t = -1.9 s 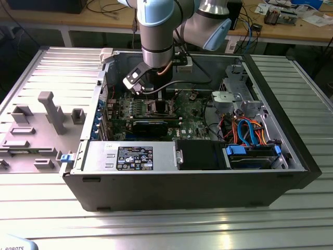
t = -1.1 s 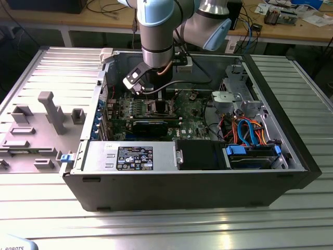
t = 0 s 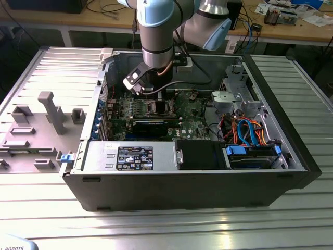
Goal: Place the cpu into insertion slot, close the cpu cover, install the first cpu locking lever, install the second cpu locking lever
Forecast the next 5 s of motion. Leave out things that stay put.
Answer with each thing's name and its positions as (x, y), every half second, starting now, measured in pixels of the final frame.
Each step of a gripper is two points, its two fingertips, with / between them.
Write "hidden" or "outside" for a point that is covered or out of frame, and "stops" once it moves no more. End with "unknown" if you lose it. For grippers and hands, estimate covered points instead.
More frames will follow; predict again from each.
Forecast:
gripper: (161, 114)/(161, 104) (161, 115)/(161, 103) (161, 114)/(161, 102) (161, 112)/(161, 101) (161, 109)/(161, 98) (161, 105)/(160, 100) (161, 102)/(161, 102) stops

